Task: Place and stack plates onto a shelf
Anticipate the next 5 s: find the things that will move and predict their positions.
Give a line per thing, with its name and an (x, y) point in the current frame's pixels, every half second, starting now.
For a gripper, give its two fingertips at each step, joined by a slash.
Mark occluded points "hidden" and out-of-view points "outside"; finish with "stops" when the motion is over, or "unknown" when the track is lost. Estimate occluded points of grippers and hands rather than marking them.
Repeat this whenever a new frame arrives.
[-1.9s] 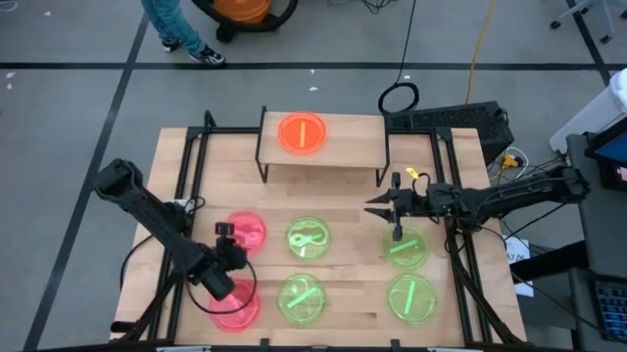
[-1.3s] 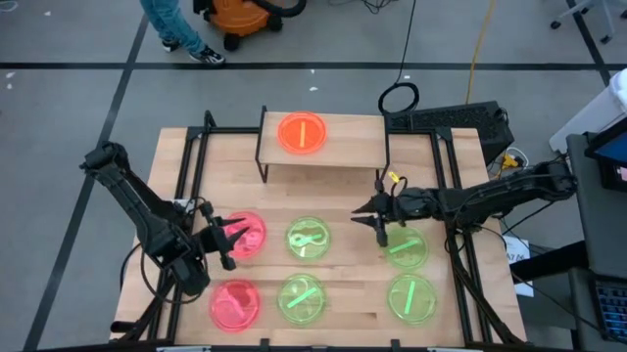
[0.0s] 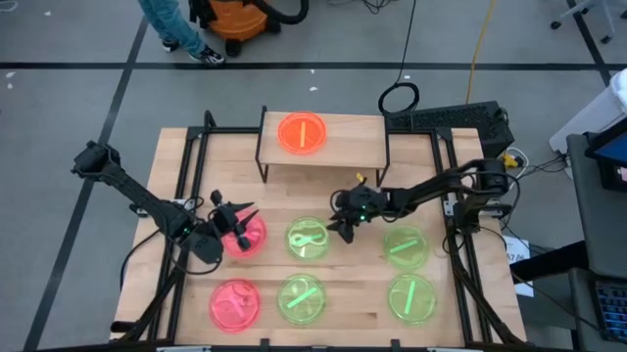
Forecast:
green translucent plate: (308, 239) (309, 245) (310, 251) (316, 250) (310, 219) (312, 175) (314, 139) (312, 127) (307, 131) (303, 134) (303, 134)
robot's right gripper: (327, 227)/(329, 220) (321, 235)/(324, 228) (322, 232)/(322, 231) (320, 225)/(320, 225) (319, 192)/(319, 192) (328, 153)/(328, 153) (336, 124)/(336, 124) (324, 105)/(324, 105) (320, 112)/(320, 112) (317, 113)/(321, 110) (339, 123)/(343, 114)

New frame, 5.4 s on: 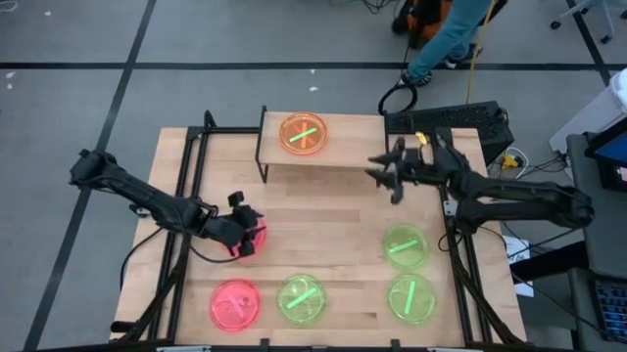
pink translucent plate: (243, 235) (243, 235) (243, 235) (243, 235) (256, 214) (273, 188) (288, 157) (305, 130) stops
robot's left gripper: (264, 217)/(266, 227) (256, 238)/(257, 254) (247, 243)/(248, 260) (244, 251)/(245, 257) (248, 251)/(248, 251) (264, 227)/(264, 227) (282, 176)/(282, 176) (301, 148)/(301, 148) (298, 138)/(298, 139) (300, 138)/(300, 142) (302, 149)/(301, 153)
robot's right gripper: (366, 168)/(367, 159) (381, 192)/(380, 182) stops

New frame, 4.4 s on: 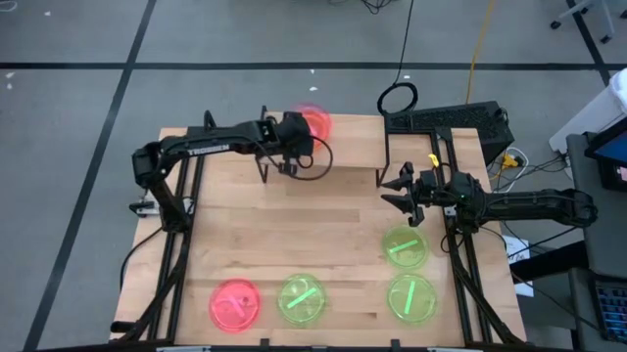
robot's left gripper: (302, 140)/(301, 144) (302, 149)/(301, 153) (301, 144)/(300, 148) (303, 137)/(303, 141) (305, 150)/(304, 154) (301, 149)/(301, 153) (293, 145)/(293, 150) (274, 177)/(274, 182) (271, 204)/(271, 209) (253, 199)/(253, 204) (247, 199)/(247, 204)

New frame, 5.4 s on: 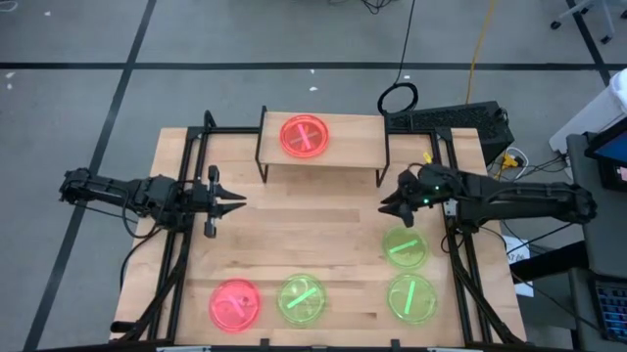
green translucent plate: (406, 247) (406, 247) (406, 247) (406, 247) (405, 248) (405, 249) (405, 249) (398, 246) (386, 241) (362, 227) (350, 188)
robot's right gripper: (379, 210)/(381, 204) (386, 210)/(389, 203) (405, 219)/(410, 212) (408, 224)/(413, 218) (412, 228)/(418, 222) (408, 226)/(414, 220) (411, 232)/(416, 227) (408, 230)/(411, 227) (401, 227)/(401, 227) (377, 217)/(377, 217) (368, 171)/(368, 171)

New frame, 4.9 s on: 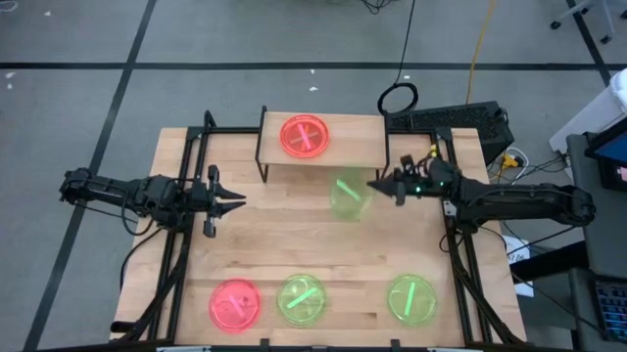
green translucent plate: (350, 195) (350, 160) (351, 138) (353, 140) (353, 146) (352, 145) (352, 144) (352, 141) stops
robot's left gripper: (247, 198)/(247, 203) (247, 198)/(247, 203) (246, 195)/(246, 201) (246, 195)/(246, 201) (246, 195)/(246, 201) (246, 195)/(246, 201) (257, 202)/(257, 207) (263, 204)/(263, 209) (263, 203)/(263, 209) (263, 204)/(263, 210) (261, 217)/(260, 222)
robot's right gripper: (367, 182)/(367, 182) (370, 138)/(370, 138) (373, 129)/(373, 129) (375, 125)/(375, 125) (372, 124)/(376, 122) (371, 125)/(374, 119) (356, 173)/(358, 165) (348, 177)/(351, 169) (350, 169)/(353, 161) (342, 196)/(342, 188) (344, 229)/(343, 220)

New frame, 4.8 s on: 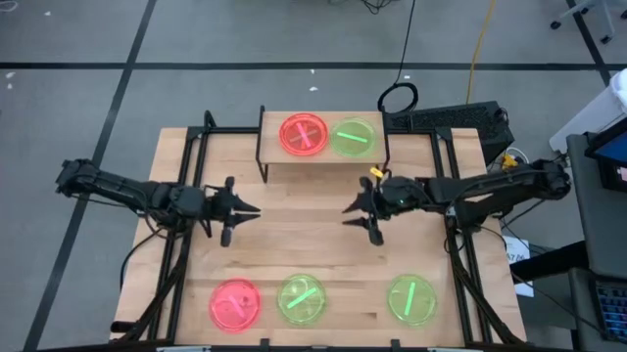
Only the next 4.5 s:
pink translucent plate: (234, 305) (234, 305) (234, 305) (234, 305) (234, 305) (235, 307) (235, 308) (239, 307) (260, 285) (285, 222)
robot's left gripper: (261, 211)/(261, 216) (257, 232)/(257, 240) (246, 244)/(247, 254) (241, 279)/(239, 290) (234, 274)/(234, 285) (238, 281)/(238, 291) (237, 280)/(237, 289) (238, 284)/(238, 284) (253, 265)/(253, 266) (272, 207)/(272, 207)
robot's right gripper: (343, 222)/(342, 213) (345, 236)/(344, 227) (349, 236)/(348, 226) stops

